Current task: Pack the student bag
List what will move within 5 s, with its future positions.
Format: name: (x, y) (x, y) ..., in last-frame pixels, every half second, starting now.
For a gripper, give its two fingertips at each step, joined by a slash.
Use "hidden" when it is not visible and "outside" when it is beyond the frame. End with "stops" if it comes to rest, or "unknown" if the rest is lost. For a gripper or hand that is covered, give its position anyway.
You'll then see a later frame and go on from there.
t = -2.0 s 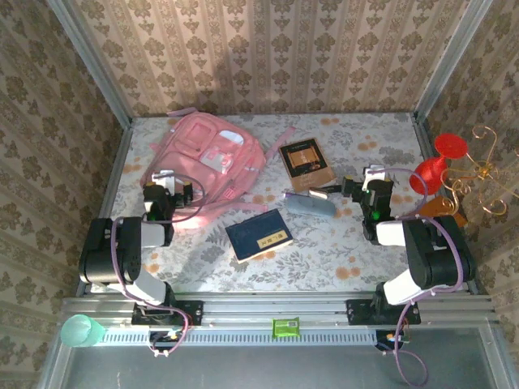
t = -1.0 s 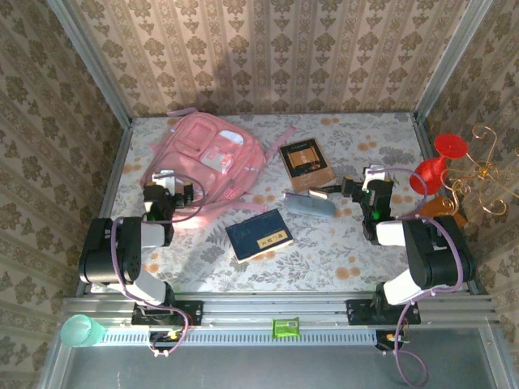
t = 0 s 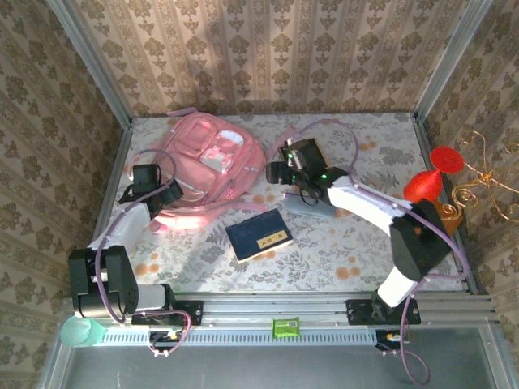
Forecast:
pink backpack: (206, 169) (208, 168) (221, 164) (232, 157) (237, 159) (236, 158) (232, 156) stops
robot's left gripper: (147, 203)/(173, 189) (142, 211)/(165, 195) (174, 198)/(186, 189) (185, 176)/(192, 172) (173, 169)/(190, 161) (210, 202)/(227, 202) (235, 209)/(246, 213) (238, 202)/(247, 205) (239, 193)/(244, 195) (240, 189)/(245, 190) (243, 188)/(244, 188)
robot's right gripper: (272, 170)/(295, 168) (247, 166)/(264, 170) (267, 166)/(269, 166) (272, 155)/(273, 156) (278, 180)/(279, 180) (274, 174)/(275, 175) (269, 169)/(270, 170) stops

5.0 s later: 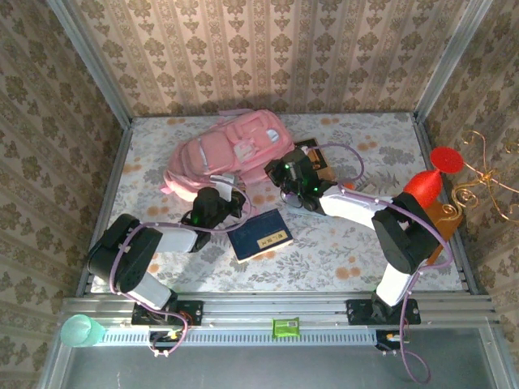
pink backpack: (230, 155) (231, 156) (232, 155) (236, 157) (238, 157) (243, 157) (242, 156) (242, 160) stops
robot's left gripper: (243, 188)/(244, 188) (232, 195)/(232, 195) (224, 205)/(224, 205) (245, 203)/(245, 203) (248, 206)/(248, 207) (240, 207)/(240, 207) (224, 207)/(225, 208) (253, 210)/(253, 210) (256, 212)/(256, 212) (236, 210)/(236, 210) (238, 212)/(239, 212)
robot's right gripper: (267, 168)/(268, 168) (272, 174)/(272, 175) (278, 172)/(279, 172) (280, 158)/(295, 166) (250, 186)/(264, 196) (262, 187)/(263, 188) (272, 175)/(274, 175) (283, 165)/(299, 172) (262, 189)/(275, 195) (284, 182)/(285, 183) (281, 169)/(288, 171)

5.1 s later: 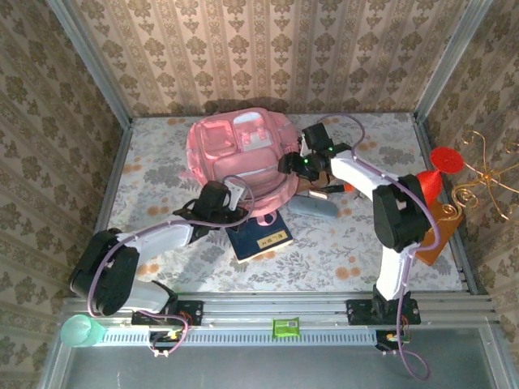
robot's left gripper: (247, 212)/(247, 212) (250, 212)/(250, 212) (245, 210)/(245, 210) (232, 207)/(232, 207) (241, 210)/(242, 210) (246, 211)/(246, 211) (246, 211)/(246, 211) (244, 209)/(244, 209) (227, 204)/(227, 204) (211, 195)/(211, 195) (206, 195)/(206, 195)
robot's right gripper: (281, 170)/(296, 174) (266, 200)/(282, 205) (278, 198)/(279, 198) (287, 189)/(287, 189) (293, 181)/(295, 181) (282, 199)/(300, 204) (276, 196)/(290, 203) (287, 198)/(288, 198) (294, 189)/(295, 190) (300, 182)/(300, 182) (298, 181)/(299, 182)

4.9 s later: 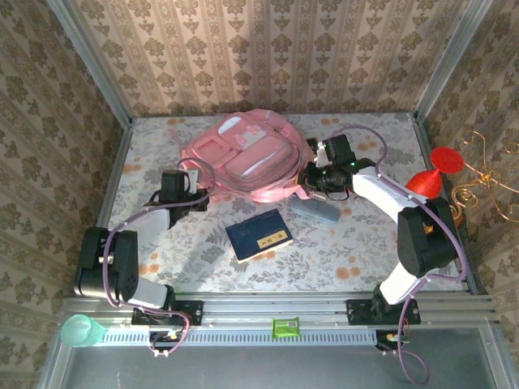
pink backpack: (247, 156) (247, 158) (243, 159) (241, 160) (238, 159) (228, 157) (222, 155) (213, 155) stops
robot's left gripper: (206, 194)/(206, 194) (204, 194)/(206, 194) (224, 183)/(243, 190) (250, 191)/(262, 200) (255, 196)/(257, 197) (218, 167)/(218, 167) (212, 157)/(212, 157) (213, 198)/(230, 197) (233, 222)/(251, 225) (238, 225)/(252, 229) (247, 232)/(259, 234)
robot's right gripper: (299, 182)/(300, 182) (297, 182)/(298, 182) (282, 196)/(283, 196) (281, 196)/(281, 196) (280, 196)/(281, 196) (263, 189)/(264, 189) (275, 205)/(284, 206) (279, 227)/(296, 226) (276, 252)/(293, 253) (270, 237)/(284, 240) (281, 230)/(289, 233)

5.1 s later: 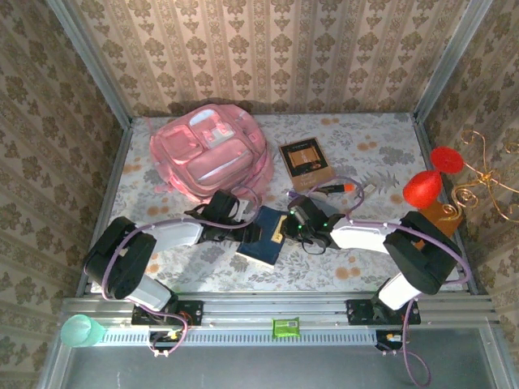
dark blue book: (267, 236) (275, 230) (283, 219) (282, 203) (274, 187) (274, 182) (273, 173) (281, 168) (302, 168) (301, 177) (289, 183)
robot's left gripper: (247, 232)/(260, 234) (236, 208)/(251, 212) (227, 181)/(244, 186) (249, 190)/(263, 194) (263, 187)/(268, 188) (265, 184)/(266, 184) (265, 173)/(266, 173) (241, 168)/(251, 167) (221, 172)/(238, 179) (229, 171)/(235, 175) (219, 151)/(219, 151)
robot's right gripper: (284, 229)/(288, 231) (290, 219)/(290, 220) (296, 203)/(297, 203) (294, 184)/(294, 184) (292, 177)/(292, 177) (292, 174)/(298, 177) (281, 173)/(286, 175) (297, 166)/(297, 167) (310, 171)/(311, 172) (310, 177)/(311, 178) (298, 185)/(299, 186)

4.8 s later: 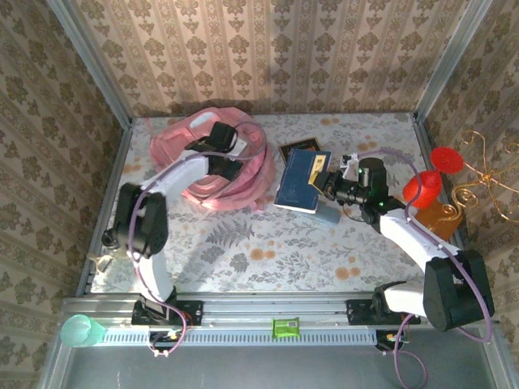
pink backpack: (213, 158) (218, 167) (219, 169) (219, 169) (215, 168) (211, 168) stops
dark blue book: (302, 181) (269, 186) (228, 163) (224, 163) hidden hidden hidden hidden hidden hidden hidden
brown and black book: (307, 165) (307, 165) (307, 165) (307, 165) (307, 165) (307, 165) (307, 165) (307, 164) (306, 164) (305, 160) (305, 149)
robot's left gripper: (231, 167)/(231, 167) (214, 147)/(214, 147) (214, 146)/(214, 146) (211, 143)/(211, 143) (202, 160)/(210, 160) (240, 147)/(260, 149) (279, 159)/(297, 157) (282, 167)/(300, 164) (285, 168)/(301, 164) (283, 167)/(299, 163) (268, 142)/(285, 138)
robot's right gripper: (310, 180)/(311, 182) (272, 186)/(274, 187) (230, 158)/(232, 160) (247, 169)/(258, 177) (313, 160)/(329, 166) (318, 158)/(339, 164) (316, 162)/(335, 167) (314, 163)/(328, 168) (317, 164)/(325, 167) (319, 162)/(321, 162) (315, 144)/(317, 145)

